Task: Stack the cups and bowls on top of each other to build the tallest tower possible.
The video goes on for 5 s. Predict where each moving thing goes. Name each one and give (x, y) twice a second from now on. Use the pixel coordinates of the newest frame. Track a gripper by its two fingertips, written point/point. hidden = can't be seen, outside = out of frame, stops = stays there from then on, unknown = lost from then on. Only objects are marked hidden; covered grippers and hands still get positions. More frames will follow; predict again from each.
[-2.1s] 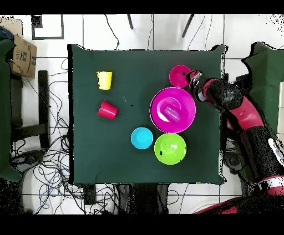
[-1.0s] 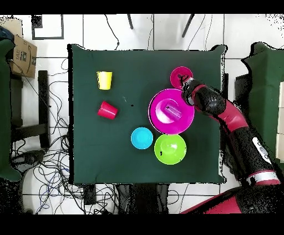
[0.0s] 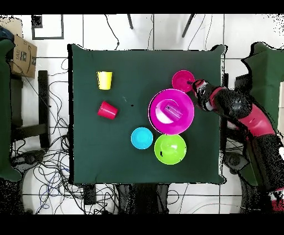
small red bowl: (183, 82) (183, 82) (183, 82) (184, 82) (185, 85) (188, 85) (189, 82) (189, 82) (190, 81) (191, 82) (190, 85)
gripper: (191, 82)/(195, 88) (195, 83)/(200, 90) (190, 89)/(195, 95) (188, 88)/(194, 93) (191, 88)/(195, 93) (195, 89)/(195, 89) (195, 87)/(195, 87) (196, 86)/(196, 86) (198, 86)/(198, 86) (200, 87)/(200, 87) (198, 91)/(198, 91)

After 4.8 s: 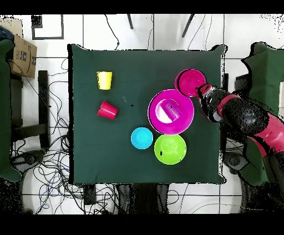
small red bowl: (191, 83) (187, 89) (183, 94) (181, 103) (179, 111) (178, 114) (169, 117) (162, 118) stops
gripper: (199, 88)/(199, 88) (196, 95)/(196, 95) (193, 101)/(193, 101) (191, 110)/(191, 110) (188, 117)/(188, 117) (187, 121)/(187, 121) (182, 115)/(188, 122) (185, 113)/(192, 120) (186, 113)/(192, 120) (189, 112)/(195, 120) (183, 111)/(190, 118)

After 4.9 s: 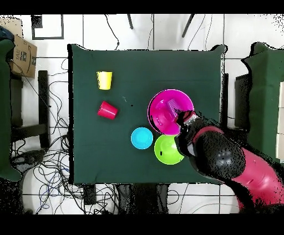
gripper: (185, 111)/(191, 118) (178, 109)/(184, 116) (169, 104)/(175, 111) (157, 98)/(163, 106) (142, 96)/(148, 105) (142, 97)/(148, 106) (153, 88)/(157, 97) (157, 85)/(160, 93) (152, 81)/(156, 90) (150, 76)/(153, 85) (140, 62)/(143, 72)

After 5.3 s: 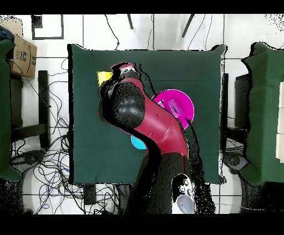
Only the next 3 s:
gripper: (132, 63)/(135, 74) (173, 85)/(175, 97) (193, 114)/(195, 126) (182, 123)/(184, 135) (180, 124)/(181, 135) (172, 124)/(174, 134) (173, 111)/(175, 122)

